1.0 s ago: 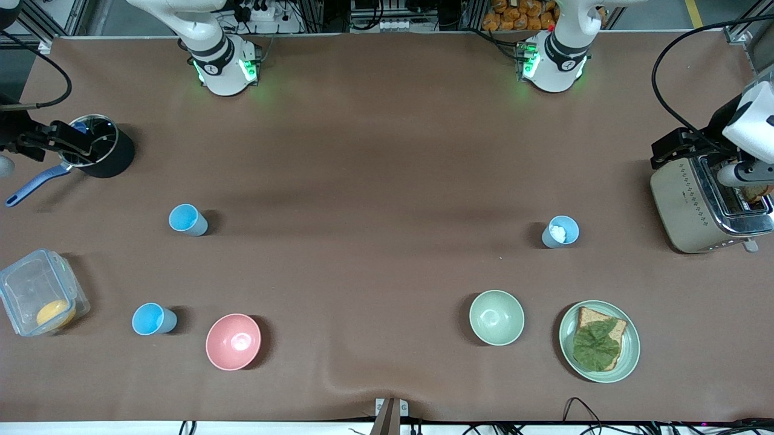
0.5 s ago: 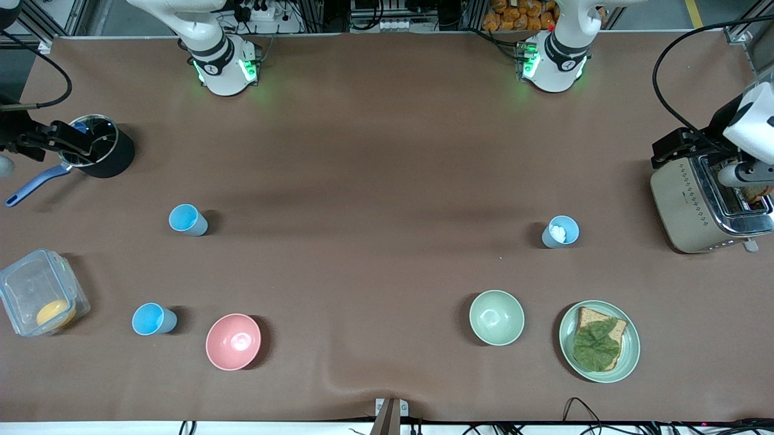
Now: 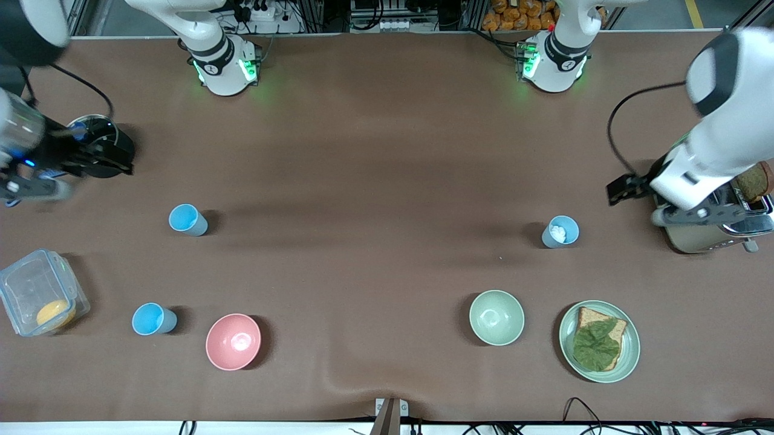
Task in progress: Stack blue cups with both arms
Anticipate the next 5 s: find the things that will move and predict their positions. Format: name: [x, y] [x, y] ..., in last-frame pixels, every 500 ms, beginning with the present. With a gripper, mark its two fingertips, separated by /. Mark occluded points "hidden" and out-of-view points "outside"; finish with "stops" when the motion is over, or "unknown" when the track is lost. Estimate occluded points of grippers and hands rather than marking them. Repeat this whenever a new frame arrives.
blue plastic cup: [187, 220] [187, 220] [187, 220] [187, 220] [187, 220] [187, 219] [187, 218] [185, 215] [200, 200] [242, 190] [302, 189]
pale blue cup with white inside: [560, 232] [560, 232] [560, 232] [558, 233] [537, 230] [483, 217] [430, 208] [388, 207] [376, 207] stops
robot's left gripper: [612, 203]/[656, 202] [575, 226]/[611, 226] [560, 233]/[592, 233] [564, 232]/[578, 232] [553, 235]/[554, 235] [498, 217]/[499, 217] [434, 204]/[434, 204] [397, 205]/[398, 205] [385, 207]/[387, 207] [380, 215]/[405, 210] [434, 212]/[470, 198]
robot's right gripper: [85, 173]/[131, 171] [125, 203]/[164, 203] [118, 218]/[152, 222] [139, 218]/[171, 222] [149, 213]/[180, 216] [162, 214]/[185, 216] [175, 217]/[177, 217] [170, 217]/[173, 217] [179, 200]/[181, 199] [222, 192]/[224, 192] [297, 189]/[299, 189]

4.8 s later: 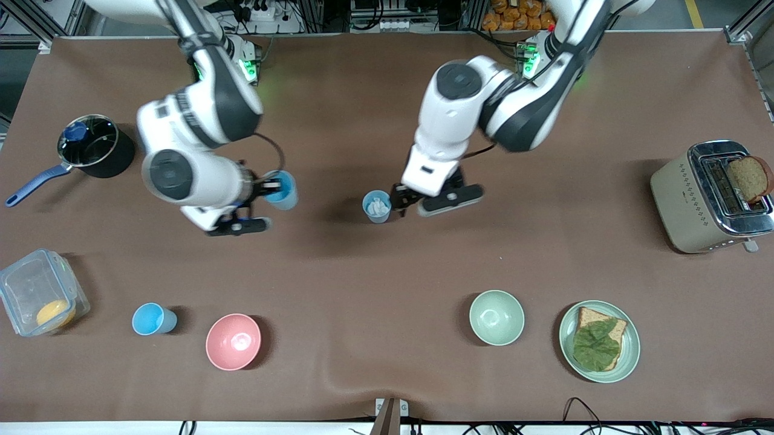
blue plastic cup: [281, 190] [330, 187] [373, 186] [375, 195] [377, 198] stops
robot's left gripper: [403, 214]/[438, 204] [490, 215]/[528, 199] [571, 222]/[612, 209] [597, 218]/[641, 209] [628, 192]/[679, 187] [643, 188]/[693, 185] [646, 176]/[697, 172] [643, 174]/[695, 171] [643, 174]/[694, 171] [640, 173]/[691, 170] [645, 159]/[698, 156]
robot's right gripper: [266, 190]/[269, 190] [332, 188]/[334, 188] [360, 182]/[362, 183] [361, 190]/[363, 190] [361, 191]/[363, 191] [349, 196]/[372, 200] [272, 213]/[307, 214] [171, 203]/[209, 201] [100, 171]/[141, 169] [79, 157]/[122, 155] [68, 155]/[114, 154]

